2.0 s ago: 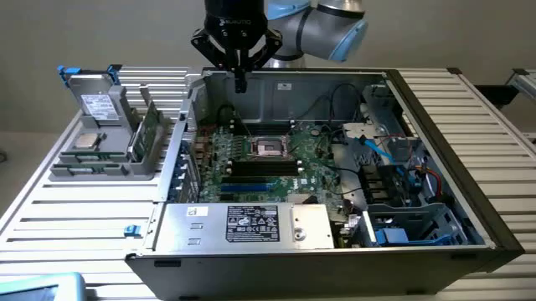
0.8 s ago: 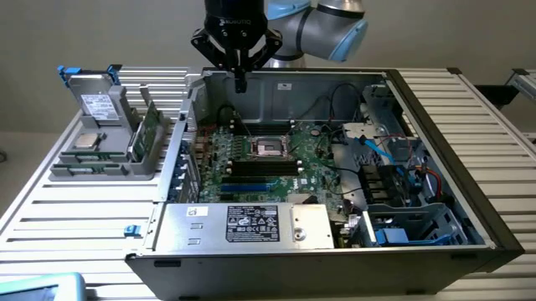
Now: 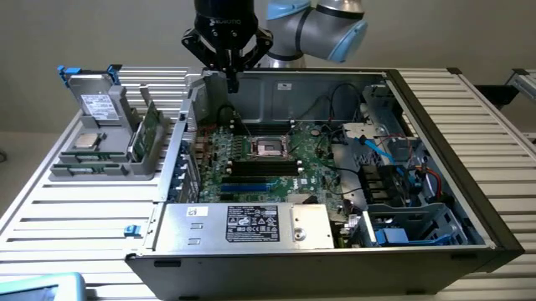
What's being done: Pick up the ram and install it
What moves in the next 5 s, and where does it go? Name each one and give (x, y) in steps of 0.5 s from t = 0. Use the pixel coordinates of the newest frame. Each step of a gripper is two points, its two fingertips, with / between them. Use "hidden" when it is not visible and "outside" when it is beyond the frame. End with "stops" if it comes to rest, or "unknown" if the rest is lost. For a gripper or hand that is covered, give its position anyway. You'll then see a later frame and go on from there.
gripper: (229, 89)/(229, 89) (216, 89)/(215, 89) (204, 89)/(203, 89) (190, 89)/(190, 89) (176, 89)/(175, 89) (163, 89)/(162, 89) (148, 90)/(148, 90) (134, 90)/(134, 90) (120, 90)/(119, 90) (106, 91)/(105, 91) (92, 92)/(92, 92)

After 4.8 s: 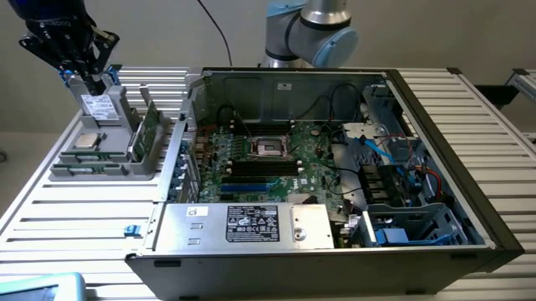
gripper: (98, 92)/(97, 92) (84, 93)/(83, 93) (70, 94)/(70, 94) (57, 95)/(57, 95) (54, 93)/(54, 93) (50, 92)/(49, 92) stops

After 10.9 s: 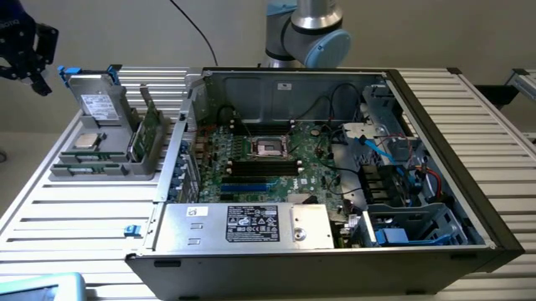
gripper: (44, 92)/(44, 92) (44, 93)/(43, 93) (44, 93)/(44, 93) (44, 94)/(44, 94) (44, 94)/(44, 94) (44, 94)/(44, 94) (44, 94)/(43, 94) (48, 91)/(40, 98) (50, 88)/(38, 100) (53, 92)/(42, 103) (57, 96)/(46, 107)

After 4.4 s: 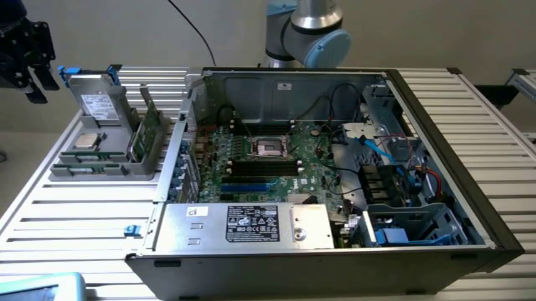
gripper: (53, 91)/(41, 102) (56, 95)/(45, 107) (60, 99)/(49, 111) (63, 103)/(53, 114) (66, 105)/(56, 117) (70, 108)/(60, 120) (73, 112)/(63, 124) (76, 116)/(67, 128) (79, 120)/(70, 131) (82, 124)/(73, 135) (83, 128)/(74, 139)

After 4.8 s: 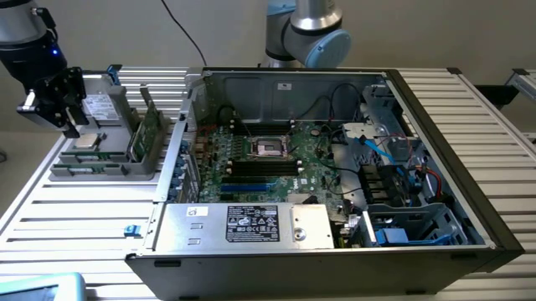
gripper: (83, 126)/(74, 138) (84, 130)/(75, 142) (85, 132)/(76, 144) (86, 136)/(78, 148) (88, 140)/(80, 152) (90, 144)/(82, 156) (93, 147)/(84, 159) (94, 150)/(86, 162) (96, 153)/(88, 166) (98, 157)/(90, 169) (98, 159)/(91, 171)

